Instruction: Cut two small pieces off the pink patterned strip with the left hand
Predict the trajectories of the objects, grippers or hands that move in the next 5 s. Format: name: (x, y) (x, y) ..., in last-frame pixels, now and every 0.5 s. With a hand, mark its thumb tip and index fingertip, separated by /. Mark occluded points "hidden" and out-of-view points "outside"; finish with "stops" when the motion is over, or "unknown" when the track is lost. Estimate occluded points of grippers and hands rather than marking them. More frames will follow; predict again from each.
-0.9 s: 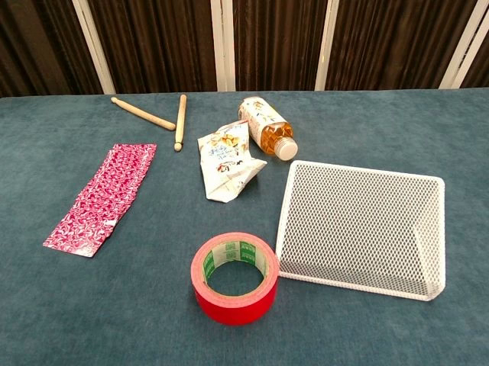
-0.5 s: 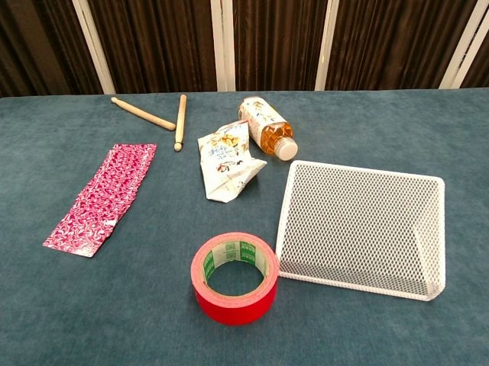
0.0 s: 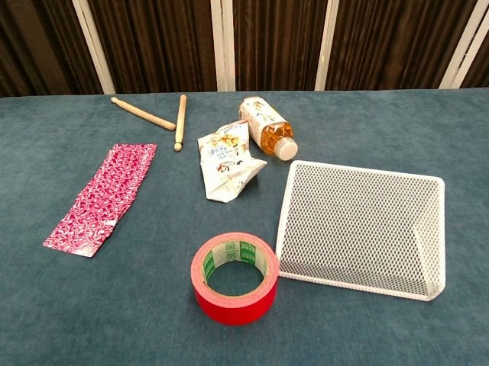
pink patterned card: (78, 236) (78, 236) (78, 236) (78, 236) (78, 240) (75, 249) (53, 264) (39, 269) stops
left robot hand: outside outside outside (13, 234)/(64, 214) (33, 248)/(82, 233) (28, 262)/(80, 243) (5, 274)/(57, 259) (0, 260)/(51, 240) (11, 232)/(63, 210) (41, 233)/(87, 217) (42, 235)/(88, 217)

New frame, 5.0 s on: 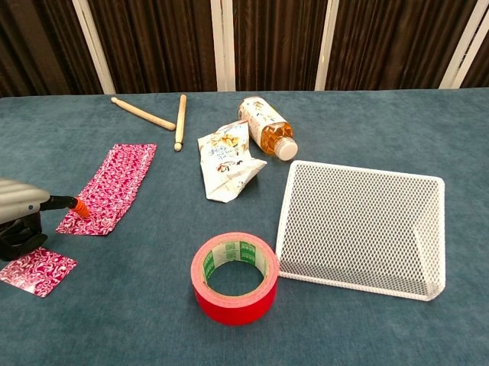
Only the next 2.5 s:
pink patterned card: (88, 220) (64, 220) (29, 222) (5, 224) stops
left robot hand: (42, 235)/(88, 217) (19, 237)/(65, 217) (4, 237)/(27, 218) outside outside outside

